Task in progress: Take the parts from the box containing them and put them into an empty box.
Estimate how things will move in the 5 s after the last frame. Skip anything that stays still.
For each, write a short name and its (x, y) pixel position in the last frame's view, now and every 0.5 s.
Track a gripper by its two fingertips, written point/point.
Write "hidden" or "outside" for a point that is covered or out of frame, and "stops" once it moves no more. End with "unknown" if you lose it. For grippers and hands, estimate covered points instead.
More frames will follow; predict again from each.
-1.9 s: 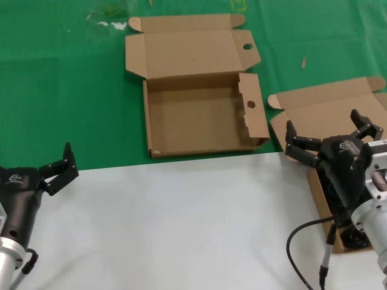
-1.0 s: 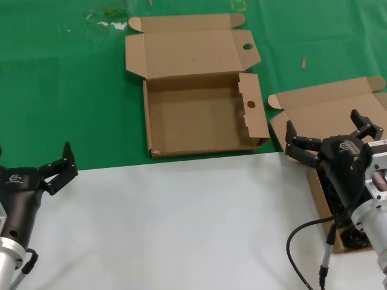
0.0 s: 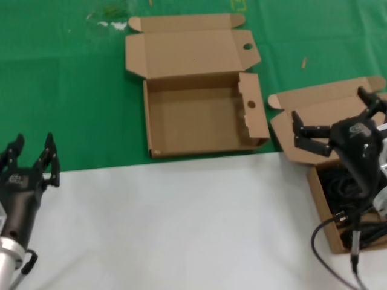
bundled black power cord: (365, 182) (365, 182) (365, 182) (365, 182) (365, 182) (365, 182) (365, 180) (359, 163) (298, 101) (238, 82) (206, 94)
robot's left gripper: (18, 137)/(50, 136) (29, 135)/(40, 135) (33, 135)/(37, 135) stops
robot's right gripper: (293, 116)/(356, 92) (308, 144)/(351, 90) (339, 199)/(347, 136) (368, 200)/(348, 140) (385, 197)/(360, 146) (378, 200)/(361, 163) (369, 191)/(361, 175) (362, 172)/(358, 163) (303, 96)/(300, 86) (224, 82)/(221, 72) (197, 99)/(194, 91)

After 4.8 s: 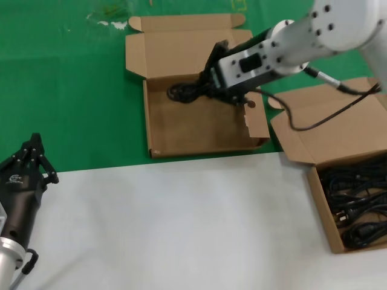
bundled black power cord: (207, 91) (204, 100) (200, 110) (197, 120) stops
robot's left gripper: (33, 135)/(37, 135) (33, 135)/(37, 135) (33, 135)/(37, 135) (33, 135)/(37, 135) (30, 135)/(39, 135) (20, 136)/(47, 136) (6, 141)/(59, 140) outside/(64, 143) stops
robot's right gripper: (205, 94)/(201, 85) (195, 107)/(193, 97) (182, 102)/(180, 78) (149, 82)/(167, 26) (151, 87)/(177, 20) (159, 86)/(200, 22) (182, 84)/(233, 34) (216, 90)/(274, 55) (257, 107)/(318, 86) (286, 124)/(348, 113) (286, 124)/(348, 113)

